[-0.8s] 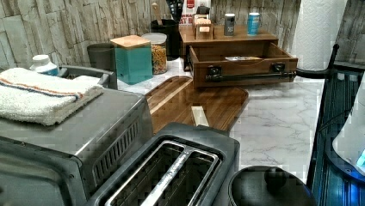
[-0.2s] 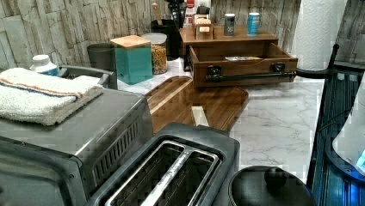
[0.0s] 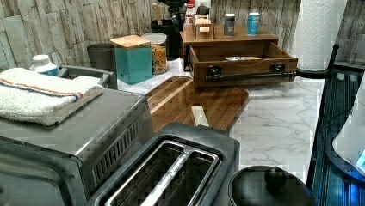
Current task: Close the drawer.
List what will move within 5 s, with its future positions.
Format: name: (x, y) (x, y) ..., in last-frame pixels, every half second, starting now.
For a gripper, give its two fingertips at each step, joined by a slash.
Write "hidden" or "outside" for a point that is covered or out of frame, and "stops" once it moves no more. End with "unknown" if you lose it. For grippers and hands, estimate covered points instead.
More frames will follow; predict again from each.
wooden drawer with black handle: (241, 64) (241, 64) (241, 64) (241, 64) (241, 64) (241, 64) (241, 64) (241, 64) (238, 61) (234, 56) (229, 50)
black robot gripper: (179, 32)/(176, 30) (176, 48)/(173, 44) (183, 65)/(181, 63) (196, 87)/(194, 85) (216, 92)/(214, 90) (237, 91)/(235, 89) (247, 84)/(246, 82) (250, 86)/(248, 83) (247, 82)/(246, 79) (241, 74)/(240, 72) (232, 65)/(231, 63)

